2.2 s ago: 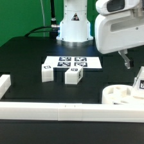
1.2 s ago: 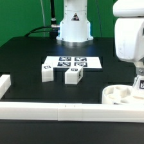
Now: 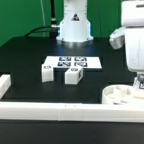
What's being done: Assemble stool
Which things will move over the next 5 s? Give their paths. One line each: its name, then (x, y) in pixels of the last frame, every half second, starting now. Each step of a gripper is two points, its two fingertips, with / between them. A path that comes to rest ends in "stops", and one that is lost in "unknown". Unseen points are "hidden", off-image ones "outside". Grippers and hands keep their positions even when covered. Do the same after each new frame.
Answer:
white tagged stool leg: (141, 85) (141, 85) (140, 85) (140, 85) (139, 85) (138, 86) (137, 85) stops
gripper: (143, 79)/outside (141, 79)/(143, 73) (138, 79)/outside (135, 78)/outside (132, 78)/outside (130, 77)/outside (132, 76)/outside (135, 76)/outside (140, 75)/outside (142, 75)/outside outside/(143, 81)

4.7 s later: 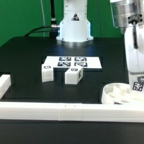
gripper: (143, 75)/(143, 81) outside outside (141, 64)/outside (137, 63)/outside (132, 64)/outside (128, 67)/outside (132, 72)/outside (134, 73)/outside (133, 79)/outside (132, 81)/outside

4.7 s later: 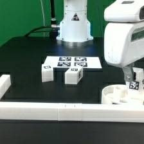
white tagged stool leg: (136, 84) (136, 84) (136, 85) (136, 84) (137, 84) (138, 84) (139, 84) (140, 84) (141, 84) (142, 84) (143, 85)
round white stool seat: (122, 98) (122, 98) (122, 98) (123, 98) (123, 97) (123, 98) (123, 98) (123, 98) (122, 97) (122, 95) (123, 91)
gripper: (133, 80)/outside (133, 82)/outside (134, 82)/outside (136, 80)/outside (133, 80)/outside (132, 79)/outside (133, 78)/outside (136, 77)/outside (138, 76)/outside outside outside

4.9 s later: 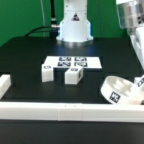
white tagged stool leg: (143, 85) (143, 86) (143, 87) (137, 86) (133, 84) stops
round white stool seat: (122, 92) (125, 90) (126, 88) (119, 93) (115, 97) stops
gripper: outside outside outside outside outside outside outside outside (118, 59)/(143, 59) (107, 61)/(134, 58) (94, 61)/(120, 58)

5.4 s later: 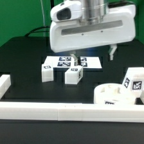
gripper: (81, 64)/(107, 60) (70, 65)/(94, 62) (59, 66)/(81, 64) (62, 65)/(85, 63) (62, 65)/(84, 63) (59, 68)/(80, 67) (56, 69)/(77, 70) (60, 71)/(82, 72) (64, 77)/(85, 78) (63, 79)/(81, 80) (67, 80)/(77, 80)

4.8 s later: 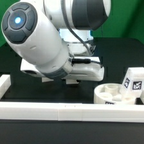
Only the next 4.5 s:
white tagged stool leg: (74, 75) (74, 75) (74, 69) (74, 58) (75, 57) (79, 57) (83, 58) (86, 61) (91, 64) (97, 66)
gripper: (67, 80)/(77, 80) (67, 80)/(77, 80) (67, 75)/(78, 76) (68, 58)/(80, 58) (69, 59)/(82, 58) (72, 56)/(85, 56) (74, 59)/(88, 58) (75, 52)/(91, 51) (80, 53)/(96, 52) (89, 56)/(105, 55)

